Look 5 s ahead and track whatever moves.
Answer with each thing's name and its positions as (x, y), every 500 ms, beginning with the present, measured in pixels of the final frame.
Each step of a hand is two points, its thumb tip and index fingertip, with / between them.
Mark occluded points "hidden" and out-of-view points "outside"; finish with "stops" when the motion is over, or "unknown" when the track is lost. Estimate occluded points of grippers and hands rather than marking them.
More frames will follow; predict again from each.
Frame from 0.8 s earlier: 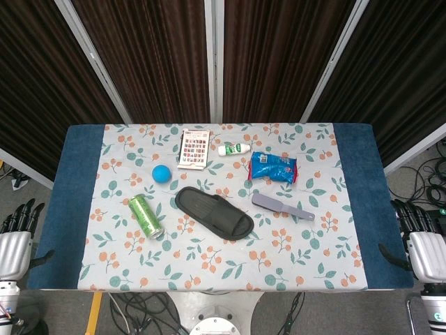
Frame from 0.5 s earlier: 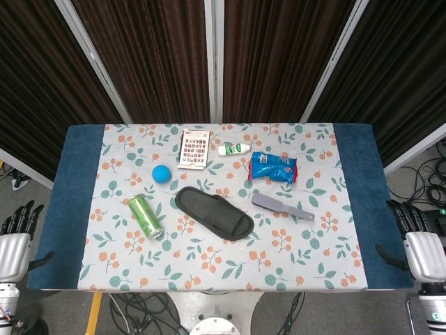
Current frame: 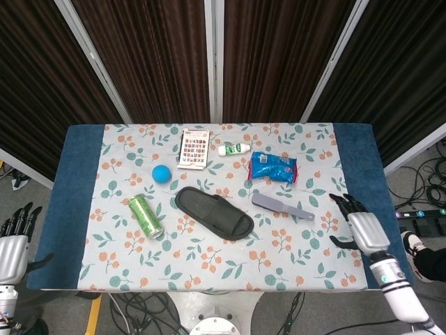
grey-purple shoe brush: (282, 207) (282, 207) (283, 203) (282, 205) (282, 206) (282, 206) (280, 203) (278, 196) (274, 193) (271, 193) (266, 197)
left robot hand: (53, 254)/(41, 207) (55, 253)/(44, 206) (55, 252)/(44, 205) (55, 254)/(43, 207) (54, 255)/(43, 208) (54, 257)/(42, 209) (55, 253)/(43, 206) (79, 237)/(76, 191) (139, 222)/(160, 183) (166, 219)/(193, 185) (179, 217)/(204, 189)
right robot hand: (330, 237)/(330, 195) (293, 225)/(287, 186) (293, 209)/(289, 170) (292, 215)/(289, 190) (290, 220)/(288, 203) (287, 221)/(287, 204) (285, 217)/(284, 202) (286, 206)/(284, 194) (284, 201)/(281, 189) (282, 200)/(278, 188) (277, 204)/(272, 191)

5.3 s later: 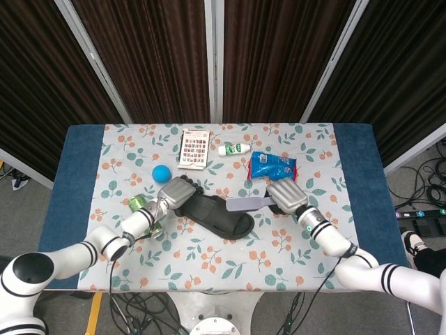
grey-purple shoe brush: (259, 202) (242, 206) (247, 218) (243, 209) (250, 218) (240, 211) (259, 218) (283, 200) (279, 205) (279, 211) (279, 211)
left robot hand: (181, 215)/(203, 191) (181, 216)/(203, 192) (181, 217)/(203, 192) (181, 216)/(204, 192) (180, 217)/(203, 192) (180, 217)/(203, 192) (181, 216)/(204, 190) (176, 207)/(200, 175) (151, 197)/(167, 158) (112, 204)/(118, 161) (74, 214)/(70, 168)
right robot hand: (271, 209)/(266, 197) (255, 210)/(248, 200) (260, 220)/(252, 210) (256, 212)/(249, 202) (262, 220)/(255, 210) (253, 215)/(245, 204) (271, 221)/(265, 210) (294, 208)/(291, 194) (291, 212)/(283, 190) (313, 213)/(303, 176) (346, 207)/(343, 167)

